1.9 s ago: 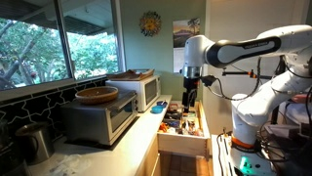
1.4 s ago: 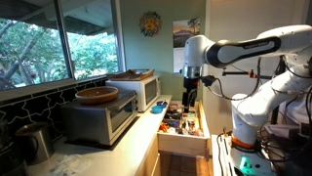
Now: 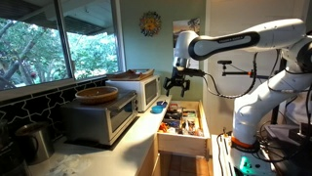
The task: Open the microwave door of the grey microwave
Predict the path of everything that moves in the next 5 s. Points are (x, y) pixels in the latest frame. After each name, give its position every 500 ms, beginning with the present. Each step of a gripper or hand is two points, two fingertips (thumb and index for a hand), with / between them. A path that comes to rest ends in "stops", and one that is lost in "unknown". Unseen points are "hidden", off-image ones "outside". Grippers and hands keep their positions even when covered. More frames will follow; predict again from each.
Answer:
white VR controller: hidden hidden (289, 109) (297, 97) (300, 93) (301, 92) (300, 85) (292, 77) (290, 83) (293, 92) (296, 100)
human hand: outside outside (289, 107)/(284, 110) (293, 96)/(290, 102) (295, 92)/(293, 99) (296, 91)/(294, 98) (296, 84)/(293, 91) (292, 76)/(288, 82) (290, 83)/(287, 89) (292, 91)/(288, 97) (294, 99)/(290, 105)
gripper: (181, 97)/(168, 96) (178, 96)/(165, 94) (163, 90)/(151, 85) (150, 95)/(139, 89) (148, 94)/(137, 88) (141, 98)/(131, 91) (138, 100)/(128, 91) (138, 99)/(128, 91) (143, 103)/(132, 96) stops

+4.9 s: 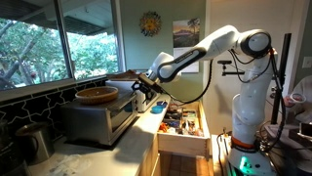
grey microwave door: (122, 115) (122, 115) (122, 115) (122, 115) (124, 116) (124, 116) (126, 117) (128, 118) (131, 122) (132, 123) (135, 127)
white VR controller: (296, 99) (297, 102) (299, 104) (301, 101) (301, 99) (302, 95) (301, 97) (300, 99) (299, 95) (293, 89) (286, 89)
human hand: (293, 98)/(290, 104) (295, 102)/(292, 108) (297, 104)/(294, 110) (300, 101)/(297, 108) (299, 97)/(297, 103) (299, 94)/(297, 100) (299, 95)/(296, 102) (299, 98)/(296, 104) (298, 95)/(295, 101) (293, 88)/(290, 95) outside
gripper: (143, 103)/(132, 95) (143, 105)/(132, 98) (140, 104)/(129, 98) (138, 111)/(127, 105) (140, 117)/(129, 111) (142, 115)/(131, 108) (145, 115)/(134, 107) (149, 120)/(138, 112) (154, 129)/(142, 120) (154, 133)/(142, 124) (159, 125)/(148, 115)

